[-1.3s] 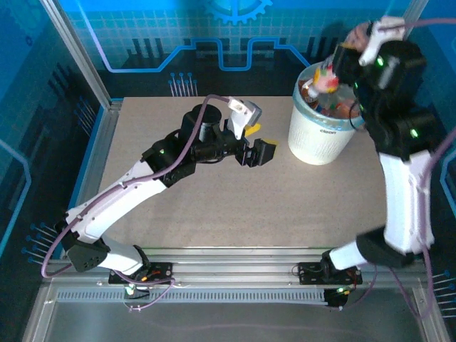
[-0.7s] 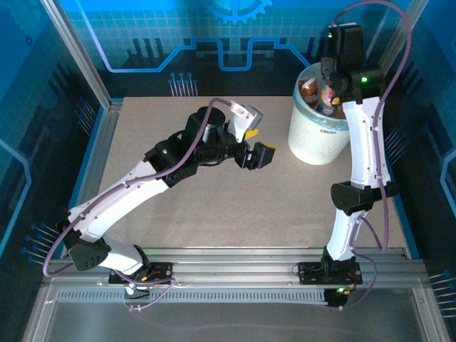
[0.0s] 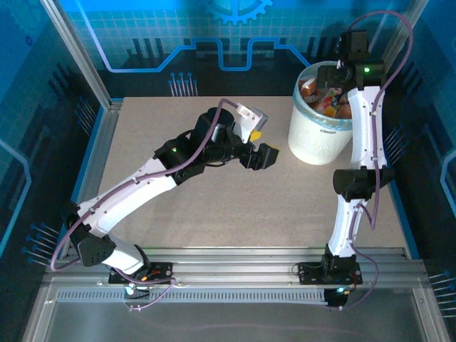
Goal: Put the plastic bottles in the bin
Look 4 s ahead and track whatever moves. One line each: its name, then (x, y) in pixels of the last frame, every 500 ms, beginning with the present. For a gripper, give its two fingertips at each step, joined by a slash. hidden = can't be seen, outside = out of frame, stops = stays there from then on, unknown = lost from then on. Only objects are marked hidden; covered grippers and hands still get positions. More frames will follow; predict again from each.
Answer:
robot's left gripper: (261, 134)/(278, 151) (262, 139)/(279, 154) (261, 141)/(278, 156) (187, 132)/(213, 141) (133, 171)/(159, 167) (145, 164)/(168, 164) (148, 159)/(171, 159) (150, 158)/(173, 159) unknown
robot's right gripper: (328, 78)/(358, 81) (332, 83)/(345, 85) (327, 85)/(347, 88) (323, 95)/(351, 100) (313, 178)/(339, 179) (305, 174)/(327, 174) (297, 166)/(319, 163) (300, 157)/(325, 157) unknown

